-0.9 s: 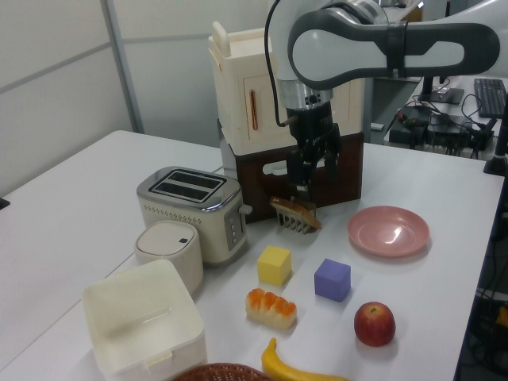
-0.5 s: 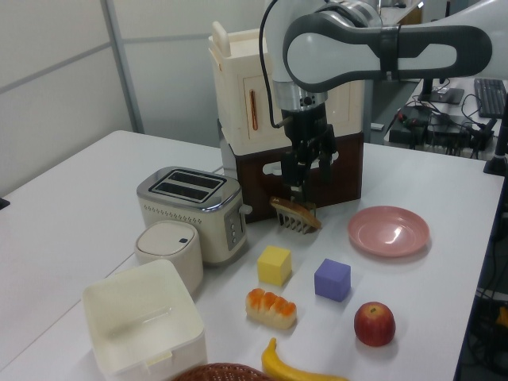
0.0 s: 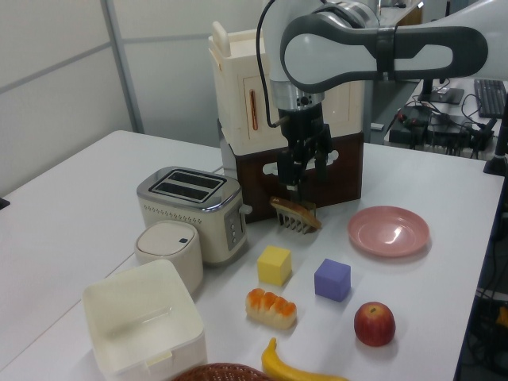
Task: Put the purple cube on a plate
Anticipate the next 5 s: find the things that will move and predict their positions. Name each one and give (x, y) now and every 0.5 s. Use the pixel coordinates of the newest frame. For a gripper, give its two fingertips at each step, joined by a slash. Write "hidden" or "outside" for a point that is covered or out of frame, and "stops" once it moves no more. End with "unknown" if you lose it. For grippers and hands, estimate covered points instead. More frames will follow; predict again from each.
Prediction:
purple cube: (333, 279) (333, 279) (333, 279) (333, 279) (333, 279) (333, 279) (333, 279) (332, 267) (352, 224) (374, 216) (381, 223)
gripper: (322, 179)/(298, 199) (309, 182)/(286, 202) (297, 180)/(273, 199) (298, 180)/(273, 198) (313, 203)/(290, 224) (337, 239)/(319, 263) (347, 256)/(334, 281) (336, 273)/(327, 290) (355, 203)/(346, 217) (383, 216)/(375, 228) (389, 214)/(377, 234)

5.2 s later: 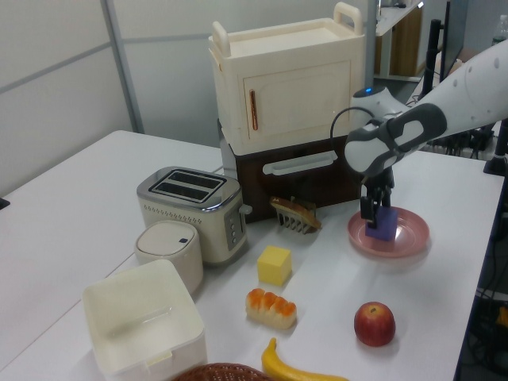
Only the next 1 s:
gripper: (387, 207)/(374, 227) (377, 180)/(362, 199) (328, 178)/(306, 199)

